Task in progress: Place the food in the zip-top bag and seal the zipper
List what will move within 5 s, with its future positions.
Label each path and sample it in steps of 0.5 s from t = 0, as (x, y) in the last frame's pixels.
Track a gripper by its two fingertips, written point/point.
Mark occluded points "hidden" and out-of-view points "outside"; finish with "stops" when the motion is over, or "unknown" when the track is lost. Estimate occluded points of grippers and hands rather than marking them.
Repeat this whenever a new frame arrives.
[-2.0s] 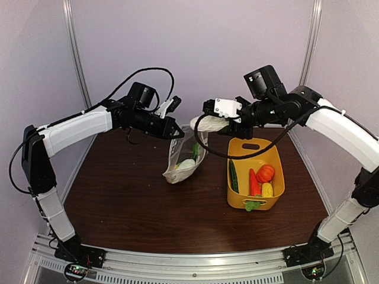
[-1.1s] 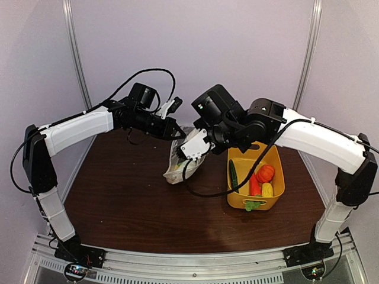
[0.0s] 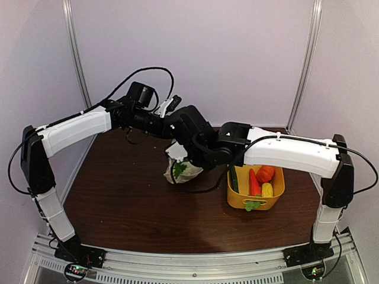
clear zip-top bag: (184, 157) (179, 132) (185, 133) (172, 136) (179, 151) (180, 152) (179, 149) (179, 148) (179, 147) (181, 148) (182, 149)
white toy cabbage with green leaves: (186, 169) (176, 143) (183, 145) (174, 145) (178, 161) (179, 162) (180, 158) (181, 157) (180, 157) (182, 159) (182, 160)
green toy cucumber: (234, 177) (234, 177) (234, 177) (234, 177) (234, 177) (234, 177) (236, 178) (240, 175) (243, 163) (244, 136) (220, 109)
yellow toy lemon: hidden (166, 155) (172, 157) (152, 147) (167, 162) (170, 165) (169, 163) (170, 162) (170, 161) (172, 162) (172, 163)
robot's left gripper: (184, 135)/(184, 135) (172, 109)/(172, 109) (176, 103)/(176, 103) (177, 116)/(177, 116) (175, 132)/(175, 132) (174, 127)/(174, 127) (172, 127)/(173, 127) (173, 125)/(173, 125) (172, 124)/(172, 124) (175, 125)/(175, 125) (176, 128)/(176, 128)
robot's right gripper: (203, 133)/(189, 115) (256, 82)/(268, 55) (258, 134)/(268, 117) (245, 154)/(254, 145) (236, 166)/(244, 162) (231, 169)/(239, 166) (231, 176)/(240, 173) (234, 175)/(241, 172) (236, 161)/(240, 160) (239, 127)/(242, 125) (211, 89)/(215, 85)

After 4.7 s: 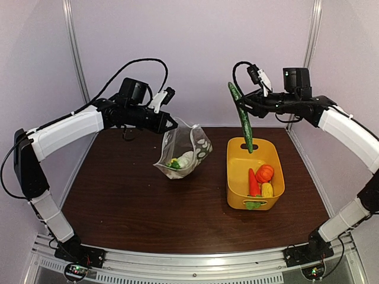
clear zip-top bag: (183, 149) (181, 150) (187, 154) (185, 153) (187, 155) (191, 156) (185, 154) (183, 145) (178, 142) (178, 142) (187, 140)
white toy cabbage with green leaves: (183, 160) (181, 160) (184, 164) (183, 163) (183, 165) (190, 163) (185, 162) (183, 151) (178, 148) (180, 148) (189, 150)
green toy cucumber: (243, 117) (199, 101) (177, 106) (157, 123) (159, 142) (177, 143) (177, 152) (167, 150) (169, 152) (173, 150) (186, 141)
yellow toy lemon: (174, 164) (171, 163) hidden (174, 166) hidden (185, 180) (172, 174) (172, 170) (162, 161) (165, 161) (175, 165)
robot's left gripper: (177, 126)/(177, 126) (177, 128)/(177, 128) (181, 129)/(181, 129) (181, 128)/(181, 128) (181, 129)/(181, 129) (181, 128)/(181, 128) (181, 128)/(181, 128) (175, 123)/(175, 123) (174, 117)/(174, 117) (173, 115)/(173, 115) (179, 115)/(179, 115)
robot's right gripper: (236, 103)/(239, 101) (189, 87)/(192, 83) (163, 98)/(165, 91) (141, 119)/(141, 109) (146, 142)/(145, 133) (164, 151)/(162, 142) (168, 138)/(168, 124) (180, 125)/(183, 108) (205, 141)/(211, 127) (194, 131)/(201, 128) (196, 107)/(198, 106)

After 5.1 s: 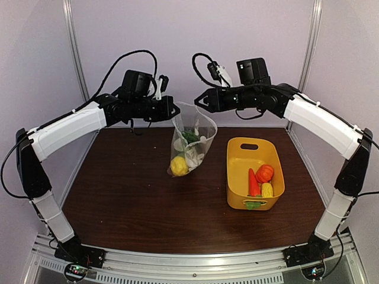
clear zip-top bag: (191, 139) (181, 141) (188, 143) (195, 131) (188, 139) (188, 147) (192, 154) stops
white toy cabbage with green leaves: (192, 151) (182, 149) (190, 153) (199, 141) (187, 143) (186, 150) (190, 159) stops
green toy cucumber: (191, 138) (183, 149) (184, 151) (184, 140) (186, 148) (191, 156) (196, 164) stops
yellow toy lemon: (179, 166) (164, 156) (179, 167) (201, 155) (182, 157) (177, 167) (181, 176) stops
robot's left gripper: (179, 111)/(179, 111) (180, 115)/(180, 115) (178, 122)/(178, 122) (180, 111)/(180, 111) (177, 102)/(177, 102) (182, 124)/(182, 124) (183, 137)/(183, 137) stops
robot's right gripper: (195, 103)/(204, 102) (203, 135)/(209, 134) (201, 131)/(201, 131) (193, 109)/(193, 109) (196, 112)/(200, 111) (213, 117)/(219, 102) (235, 148)/(239, 135) (260, 161)/(264, 146) (264, 172)/(264, 152) (262, 180)/(263, 162) (262, 182)/(264, 165)

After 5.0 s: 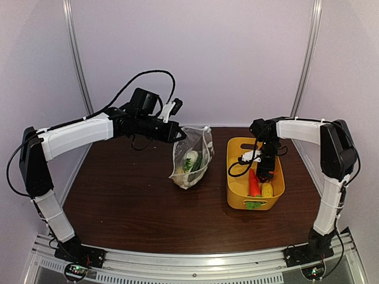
clear zip-top bag: (192, 156) (192, 156) (191, 156) (190, 156) (189, 157) (183, 152) (172, 142) (161, 133) (187, 152) (179, 152) (178, 151)
white toy cabbage with green leaves: (190, 160) (190, 160) (190, 160) (189, 162) (188, 164) (181, 159) (168, 150) (156, 141) (193, 170) (176, 164) (180, 162)
green toy cucumber: (195, 166) (195, 167) (194, 167) (193, 167) (192, 167) (186, 159) (176, 144) (166, 129) (198, 162) (183, 157) (187, 157)
orange toy pumpkin: (265, 173) (265, 164) (232, 151) (198, 143) (187, 147) (181, 148) (174, 144) (167, 140) (184, 160) (182, 162) (174, 162)
yellow toy lemon: (181, 176) (181, 176) (180, 176) (181, 174) (181, 174) (173, 167) (158, 154) (142, 142) hidden (160, 168) hidden
robot's left gripper: (185, 137)/(185, 137) (185, 137)/(185, 137) (186, 137)/(186, 137) (186, 136)/(186, 136) (185, 134)/(185, 134) (183, 133)/(184, 133) (175, 125)/(175, 125) (168, 107)/(168, 107) (174, 125)/(174, 125) stops
robot's right gripper: (263, 181)/(265, 165) (263, 175)/(266, 162) (234, 158)/(234, 139) (197, 155)/(194, 132) (186, 156)/(184, 133) (189, 165)/(187, 135) (194, 147)/(197, 115) (237, 132)/(247, 110) (253, 166)/(260, 151) (257, 196)/(263, 183) (255, 205)/(260, 193)

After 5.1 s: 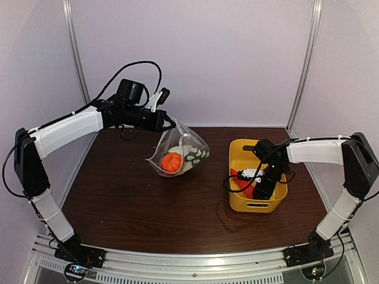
clear zip-top bag: (179, 151) (181, 153) (179, 152) (178, 152) (177, 151) (180, 152) (180, 151) (174, 147) (148, 143) (161, 161) (167, 161)
white toy cabbage with green leaves: (184, 162) (179, 164) (177, 162) (175, 160) (173, 157) (178, 160) (180, 159) (172, 155) (143, 152) (155, 169) (160, 170)
green toy cucumber: (191, 157) hidden hidden hidden hidden hidden (190, 157) (183, 151) (153, 137) (166, 155) (172, 156)
orange toy pumpkin: (172, 163) (185, 162) (183, 162) (181, 162) (179, 162) (181, 164) (179, 164) (173, 159) (154, 152) (171, 168) (177, 170)
toy carrot with green leaves: (248, 188) (254, 181) (255, 179) (255, 177) (256, 175) (252, 146) (234, 133) (210, 140) (205, 151) (205, 176) (202, 169)
yellow toy lemon: hidden (168, 174) (165, 171) (163, 168) (161, 165) hidden hidden hidden (128, 150) (141, 172) (147, 171)
robot's left gripper: (175, 126)/(175, 126) (175, 126)/(175, 126) (175, 126)/(175, 126) (175, 126)/(175, 126) (175, 126)/(175, 126) (176, 128)/(176, 128) (178, 131)/(178, 131) (164, 117)/(164, 117) (160, 125)/(160, 125) (172, 139)/(172, 139) (179, 141)/(179, 141)
robot's right gripper: (256, 202)/(261, 190) (252, 178)/(259, 166) (242, 176)/(249, 169) (241, 179)/(248, 174) (247, 171)/(254, 168) (250, 139)/(255, 134) (224, 131)/(227, 124) (202, 139)/(203, 132) (197, 151)/(199, 147) (196, 173)/(200, 173) (190, 162)/(195, 165)

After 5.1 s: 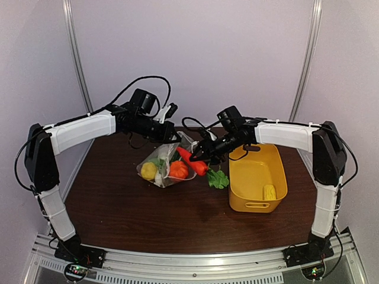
clear zip-top bag: (168, 162) (177, 159) (186, 155) (184, 158) (183, 159) (183, 159) stops
white toy cabbage with green leaves: (161, 170) (173, 170) (180, 166) (179, 166) (178, 167) (177, 167) (175, 167) (174, 166) (173, 167) stops
green toy cucumber: (174, 157) hidden (191, 144) hidden hidden hidden hidden hidden hidden hidden hidden
orange toy pumpkin: (178, 170) (190, 167) (195, 164) (188, 171) (186, 172) (186, 170) (186, 169) (185, 168) (186, 169) (187, 170) (190, 170)
toy carrot with green leaves: (201, 167) (205, 167) (212, 159) (205, 174) (201, 175) (191, 172) (187, 169) (186, 168) (183, 165) (179, 161) (181, 162)
yellow toy lemon: (149, 171) (161, 173) (169, 170) (166, 169) (166, 169) (166, 169) (165, 168) (165, 168) (165, 169) (165, 169) (164, 172)
robot's left gripper: (181, 141)/(181, 141) (187, 135)/(187, 135) (186, 131)/(186, 131) (185, 138)/(185, 138) (183, 139)/(183, 139) (183, 139)/(183, 139) (182, 137)/(182, 137) stops
robot's right gripper: (191, 160)/(197, 163) (189, 152)/(197, 159) (221, 108)/(232, 116) (239, 167)/(243, 146) (225, 191)/(222, 173) (202, 174)/(202, 168) (193, 170)/(195, 158) (189, 179)/(188, 159) (186, 174)/(186, 159) (181, 157)/(182, 151) (183, 157)/(184, 148)

